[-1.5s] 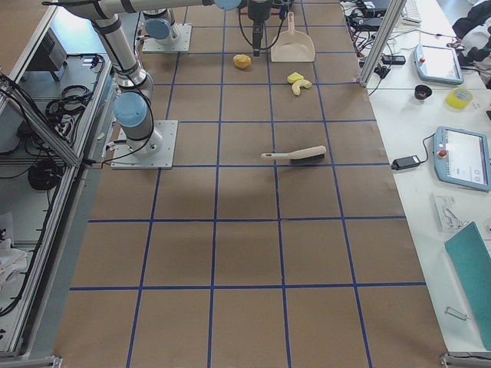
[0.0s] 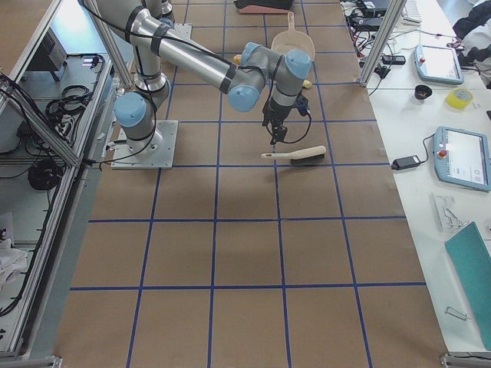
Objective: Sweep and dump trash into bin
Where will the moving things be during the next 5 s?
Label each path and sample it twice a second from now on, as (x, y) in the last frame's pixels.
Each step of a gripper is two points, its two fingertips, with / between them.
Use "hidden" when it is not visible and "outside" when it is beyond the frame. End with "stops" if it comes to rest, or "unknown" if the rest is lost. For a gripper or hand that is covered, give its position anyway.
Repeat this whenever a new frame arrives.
beige hand brush with black bristles: (298, 156) (298, 156) (298, 156) (298, 156) (298, 155) (297, 153) (297, 140) (297, 127) (296, 115) (293, 103) (291, 94)
robot's left gripper: outside (277, 3)/(293, 4) (280, 14)/(296, 14) (284, 20)/(299, 19) (285, 23)/(300, 22) (286, 23)/(297, 22) (292, 24)/(297, 23) (291, 21)/(297, 21) (292, 22)/(298, 22) stops
robot's right gripper: (265, 126)/(272, 143) (261, 146)/(269, 162) (261, 151)/(267, 165) (262, 151)/(268, 164) (263, 152)/(268, 162) (265, 155)/(267, 160) (270, 150)/(272, 154) (267, 127)/(269, 131) (265, 109)/(266, 112) (263, 94)/(262, 97) (263, 82)/(262, 86)

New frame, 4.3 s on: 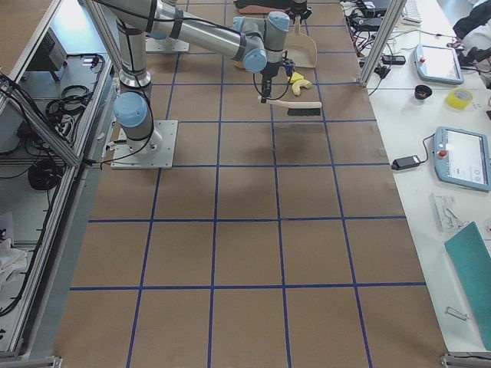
beige hand brush with black bristles: (294, 107) (292, 97) (292, 91) (293, 86) (294, 80) (297, 71) (300, 63) (308, 62) (303, 68) (299, 74) (291, 79)
yellow sponge piece: (295, 77) (295, 77) (294, 77) (294, 75) (294, 73) (291, 64) (289, 57) (288, 60) (287, 57) (287, 54) (285, 49)
pale curved peel piece: (301, 86) (301, 86) (301, 84) (301, 81) (302, 77) (303, 67) (304, 58) (304, 59) (304, 56) (304, 54) (302, 50)
robot's left gripper: (295, 24)/(300, 24) (295, 25)/(300, 25) (295, 24)/(300, 24) (295, 25)/(300, 25) (295, 26)/(300, 25) (295, 26)/(301, 26) (295, 26)/(300, 26) (294, 26)/(300, 26) (294, 28)/(300, 28) (289, 29)/(294, 29) (286, 30)/(292, 30)
robot's right gripper: (263, 99)/(263, 103) (263, 86)/(262, 90) (265, 75)/(264, 79) (265, 74)/(264, 78) (266, 70)/(265, 75) (269, 63)/(268, 68) (273, 51)/(272, 56) (279, 50)/(278, 55) (276, 64)/(276, 68) (272, 71)/(272, 75) (266, 71)/(266, 74)

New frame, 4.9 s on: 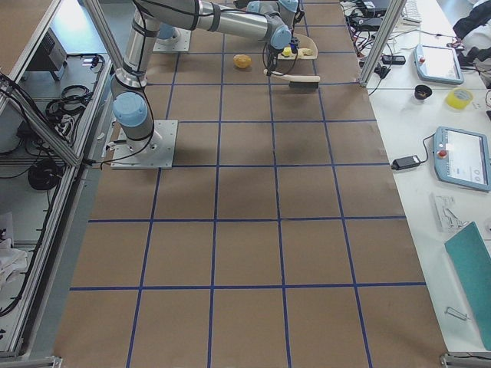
beige hand brush with black bristles: (295, 79) (277, 78) (259, 78) (245, 73) (234, 67) (235, 64) (239, 62) (244, 59) (248, 56) (256, 63) (267, 75)
beige dustpan: (296, 44) (288, 37) (280, 31) (271, 30) (262, 31) (256, 39) (254, 43) (252, 46) (254, 45) hidden hidden
yellow sponge piece: (286, 51) (281, 41) (275, 31) (269, 28) (263, 29) (257, 37) (255, 41) (253, 43) (254, 42) hidden hidden
pale curved peel piece: (304, 52) (294, 44) (285, 35) (277, 33) (270, 34) (265, 42) (262, 46) (261, 48) (261, 47) hidden hidden
orange potato-like lump: (242, 61) (242, 61) (242, 61) (242, 61) (242, 61) (242, 61) (245, 57) (249, 51) (248, 49) hidden hidden
robot's left gripper: (287, 30)/(293, 30) (283, 26)/(288, 26) (274, 16)/(279, 16) (269, 8)/(274, 9) (261, 10)/(267, 10) (254, 17)/(259, 17) (250, 23)/(256, 23) stops
robot's right gripper: (268, 72)/(268, 76) (254, 67)/(254, 70) (234, 62)/(232, 64) (220, 54)/(218, 56) (211, 48)/(208, 50) (211, 45)/(208, 47) (212, 48)/(210, 50) (217, 49)/(216, 52) (220, 51)/(220, 54) (218, 55)/(218, 58) (224, 53)/(222, 55)

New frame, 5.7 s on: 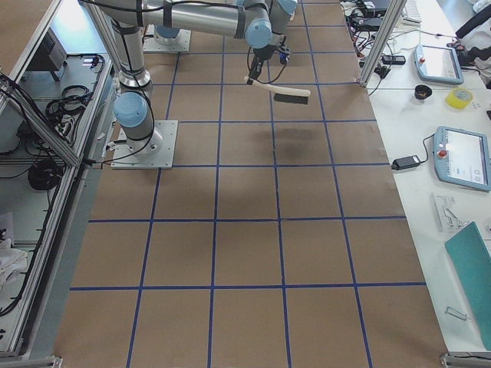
beige hand brush with black bristles: (282, 92) (297, 126) (306, 150) (304, 155) stops
robot's right gripper: (250, 82)/(249, 86) (268, 122)/(269, 127) (271, 152)/(272, 157) (268, 156)/(269, 161) (269, 156)/(270, 161) (270, 153)/(270, 158) (270, 153)/(271, 158) (272, 148)/(274, 161) (286, 126)/(289, 143) (282, 86)/(286, 103) (277, 58)/(277, 75)

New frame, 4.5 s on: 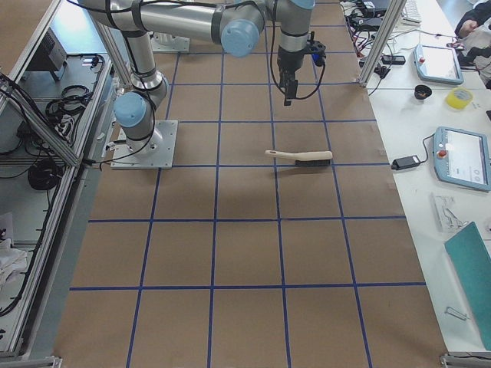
beige dustpan: hidden hidden hidden (276, 6) (282, 18) (289, 30) (293, 37) (295, 40) stops
robot's left gripper: outside outside outside outside outside (287, 13)/(293, 13) (290, 17)/(296, 17) (292, 21)/(298, 21) (292, 21)/(298, 21) (289, 21)/(302, 20) (292, 10)/(307, 14)
robot's right gripper: (283, 89)/(287, 106) (277, 60)/(277, 76) (279, 47)/(278, 61) (293, 46)/(296, 61) (295, 49)/(298, 64) stops

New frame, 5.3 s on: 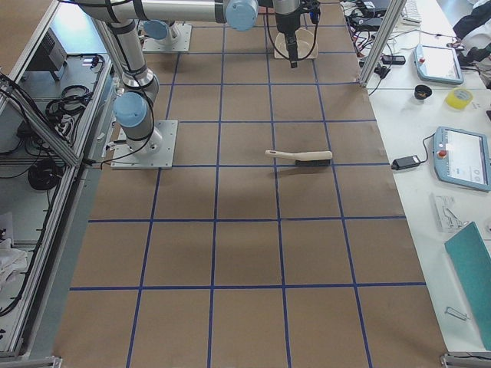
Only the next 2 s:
robot's left gripper: (294, 1)/(307, 7) outside outside outside outside

